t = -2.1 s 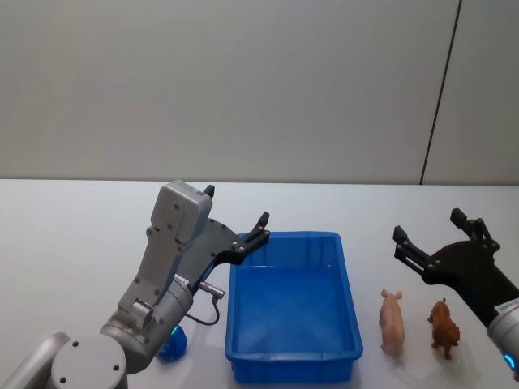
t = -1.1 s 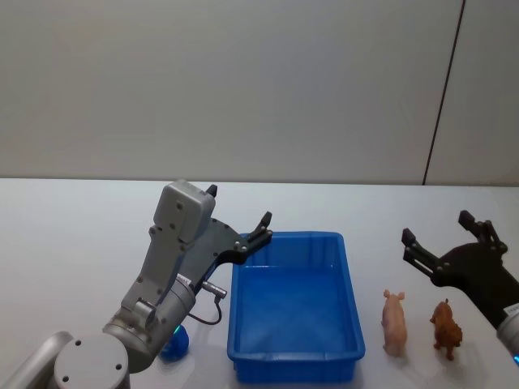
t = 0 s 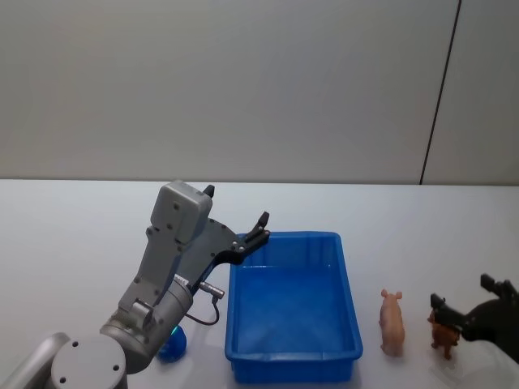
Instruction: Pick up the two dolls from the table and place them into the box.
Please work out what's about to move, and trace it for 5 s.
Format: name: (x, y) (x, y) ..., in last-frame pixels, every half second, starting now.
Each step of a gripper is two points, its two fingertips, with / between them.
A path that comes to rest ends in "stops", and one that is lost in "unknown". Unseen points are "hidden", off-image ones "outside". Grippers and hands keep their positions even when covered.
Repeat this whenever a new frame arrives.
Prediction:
brown toy lion: (444, 328) (444, 328) (444, 328) (443, 318) (440, 293) (392, 275) (343, 257) (330, 272) (326, 296) (322, 319) (321, 324)
robot's right gripper: (432, 302)/(479, 283) (424, 327)/(469, 308) (424, 337)/(463, 320) (432, 339)/(451, 330) (430, 312)/(449, 302) (396, 268)/(416, 256) (338, 268)/(355, 253) (304, 289)/(328, 267) (309, 291)/(347, 259) (343, 296)/(384, 268) (367, 315)/(409, 291)

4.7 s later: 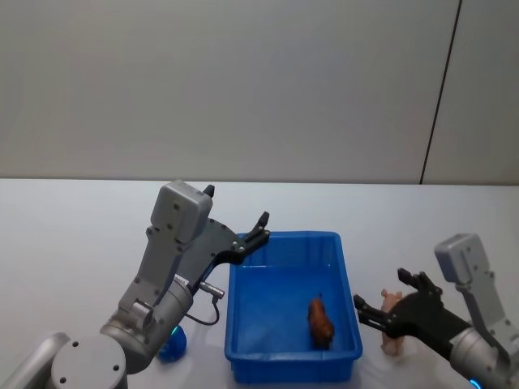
brown toy lion: (321, 324) (321, 324) (321, 324) (321, 324) (321, 324) (321, 324) (321, 324) (299, 335) stops
pink toy pig: (392, 323) (392, 323) (392, 323) (395, 309) (398, 295) (393, 272) (350, 248) (311, 279) (304, 287) stops
robot's left gripper: (210, 188)/(262, 213) (210, 188)/(261, 213) (210, 188)/(261, 213) (210, 188)/(262, 213) (210, 188)/(262, 213) (210, 188)/(262, 213) (210, 188)/(262, 213) (210, 188)/(262, 213) (210, 188)/(262, 213) (210, 188)/(261, 213) (199, 193)/(251, 218)
robot's right gripper: (356, 303)/(397, 277) (370, 323)/(412, 299) (368, 339)/(410, 318) (373, 335)/(398, 324) (385, 321)/(402, 315) (381, 287)/(398, 280) (339, 266)/(356, 256) (299, 272)/(328, 252) (300, 272)/(342, 243) (337, 284)/(378, 256) (354, 293)/(394, 264)

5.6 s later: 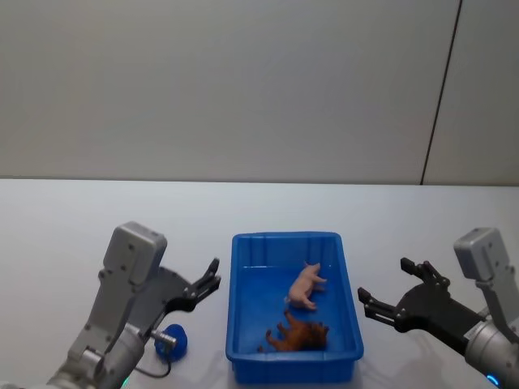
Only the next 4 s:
round blue toy: (171, 343) (171, 343) (171, 343) (171, 343) (171, 343) (170, 340) (181, 298) (229, 261) (293, 298)
robot's left gripper: (158, 238)/(210, 260) (149, 277)/(199, 299) (148, 302)/(194, 324) (147, 313)/(192, 334) (152, 324)/(190, 342) (160, 328)/(183, 339) (173, 285)/(189, 294) (223, 228)/(239, 239) (264, 196)/(298, 224)

